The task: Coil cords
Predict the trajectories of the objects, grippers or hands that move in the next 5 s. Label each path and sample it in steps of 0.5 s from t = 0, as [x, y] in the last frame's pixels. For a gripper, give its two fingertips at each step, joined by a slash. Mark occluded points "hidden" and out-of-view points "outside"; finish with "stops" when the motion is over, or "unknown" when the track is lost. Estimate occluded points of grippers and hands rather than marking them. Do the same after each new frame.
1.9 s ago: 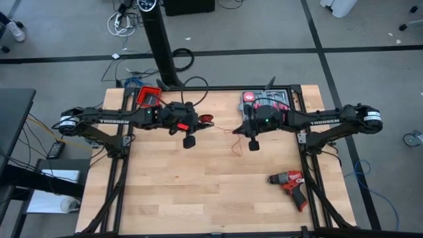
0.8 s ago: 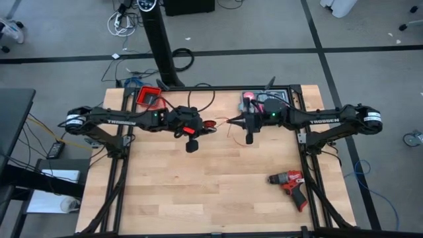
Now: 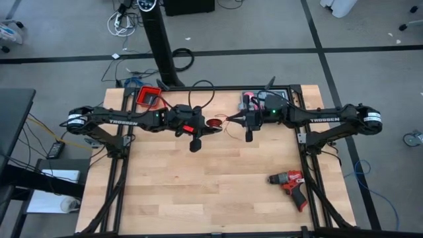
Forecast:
spool of red wire: [214, 124] [217, 128] [221, 132] [224, 135] [225, 137] [225, 135] [226, 132] [226, 126] stops
robot's left gripper: [214, 133]/[214, 133] [214, 133]/[214, 133] [215, 135]/[215, 135] [223, 142]/[223, 142] [224, 146]/[224, 146] [227, 141]/[227, 141] [228, 137]/[228, 138] [229, 131]/[228, 131] stops
robot's right gripper: [226, 119]/[226, 119] [226, 119]/[226, 119] [222, 120]/[222, 120] [223, 125]/[223, 125] [218, 130]/[218, 130] [219, 136]/[218, 133] [221, 134]/[220, 131] [224, 123]/[224, 121] [227, 129]/[227, 126] [229, 131]/[228, 129] [226, 135]/[225, 129]

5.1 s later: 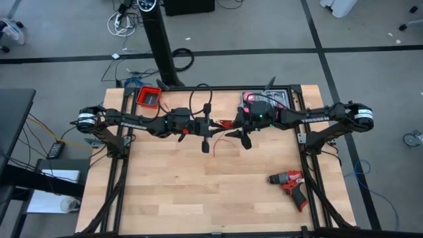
spool of red wire: [226, 124] [225, 124] [225, 124] [225, 124] [221, 121] [221, 129] [220, 142] [221, 145] [222, 144] [223, 142] [224, 138]
robot's left gripper: [228, 129]/[228, 129] [228, 129]/[228, 129] [228, 129]/[228, 129] [228, 129]/[228, 130] [222, 128]/[222, 129] [220, 135]/[220, 136] [217, 151]/[217, 151] [217, 153]/[217, 154] [219, 153]/[219, 154] [224, 147]/[224, 147] [226, 142]/[226, 143]
robot's right gripper: [225, 135]/[225, 130] [224, 129]/[224, 124] [224, 126]/[224, 126] [229, 131]/[229, 131] [236, 131]/[236, 131] [234, 130]/[234, 130] [226, 129]/[226, 129] [215, 137]/[215, 137] [216, 139]/[216, 138] [218, 142]/[218, 141] [221, 139]/[221, 138]

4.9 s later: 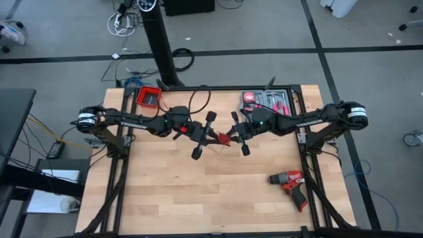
spool of red wire: [223, 139] [224, 137] [226, 131] [224, 126] [221, 126] [219, 134] [219, 145] [218, 150] [219, 150] [220, 147] [222, 144]
robot's left gripper: [225, 144]/[225, 144] [227, 140]/[227, 141] [228, 137]/[228, 137] [226, 130]/[226, 130] [221, 133]/[221, 133] [219, 137]/[219, 138] [217, 154]/[217, 155] [215, 159]/[214, 160] [216, 158]/[216, 158] [218, 154]/[218, 154] [221, 148]/[221, 148]
robot's right gripper: [221, 140]/[220, 139] [222, 138]/[222, 137] [223, 138]/[223, 138] [229, 141]/[229, 141] [236, 135]/[236, 135] [232, 132]/[232, 132] [220, 137]/[220, 137] [211, 138]/[211, 137] [211, 139]/[210, 137] [213, 137]/[212, 135] [215, 137]/[214, 136]

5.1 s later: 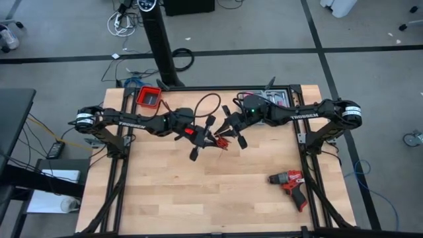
spool of red wire: [222, 143] [222, 142] [223, 141] [223, 141] [223, 140] [224, 133] [222, 127] [221, 123] [221, 129] [220, 136] [220, 141]
robot's left gripper: [222, 147]/[222, 147] [224, 145]/[224, 145] [224, 145]/[224, 145] [224, 145]/[224, 145] [224, 144]/[224, 144] [227, 136]/[227, 136] [227, 135]/[227, 135] [222, 130]/[222, 130] [216, 135]/[216, 135] [217, 145]/[217, 145] [217, 151]/[216, 152]
robot's right gripper: [215, 137]/[214, 135] [219, 138]/[218, 137] [221, 137]/[221, 135] [222, 137]/[221, 136] [221, 136]/[221, 136] [221, 144]/[221, 144] [230, 141]/[230, 141] [237, 136]/[237, 136] [235, 127]/[235, 127] [229, 120]/[229, 120] [221, 119]/[221, 119]

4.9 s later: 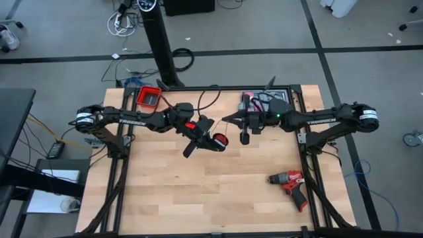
spool of red wire: [220, 141] [220, 142] [220, 140] [222, 136] [223, 134] [223, 134] [223, 133] [223, 133] [223, 131] [222, 128] [222, 126]
robot's left gripper: [217, 150]/[217, 151] [216, 152]/[216, 152] [219, 147]/[219, 147] [222, 141]/[222, 141] [223, 139]/[223, 139] [223, 139]/[223, 139] [223, 139]/[223, 139] [223, 138]/[223, 139] [224, 136]/[224, 136] [222, 131]/[222, 131] [222, 132]/[222, 132]
robot's right gripper: [223, 118]/[223, 118] [213, 130]/[213, 130] [213, 133]/[213, 133] [214, 134]/[214, 133] [216, 134]/[216, 133] [222, 138]/[222, 136] [230, 128]/[230, 125] [227, 130]/[227, 124] [226, 131]/[226, 131] [231, 134]/[230, 134] [233, 130]/[233, 130]

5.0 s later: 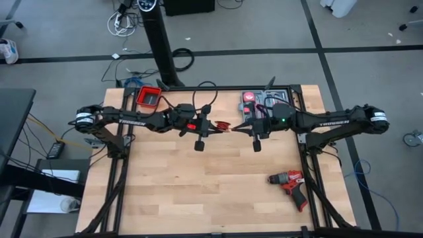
spool of red wire: [222, 126] [222, 132] [220, 139] [220, 142] [218, 140] [217, 136] [217, 134] [218, 134] stops
robot's left gripper: [222, 132]/[222, 132] [222, 139]/[222, 139] [220, 146]/[220, 147] [220, 149]/[220, 149] [219, 150]/[219, 150] [217, 141]/[217, 141] [218, 140]/[218, 141] [218, 140]/[218, 140] [218, 136]/[218, 142] [215, 131]/[215, 137] [217, 130]/[217, 136]
robot's right gripper: [233, 130]/[233, 130] [219, 131]/[219, 131] [214, 133]/[214, 133] [215, 130]/[214, 129] [220, 131]/[219, 130] [221, 132]/[220, 129] [219, 133]/[218, 128] [219, 131]/[219, 131] [220, 130]/[220, 130] stops

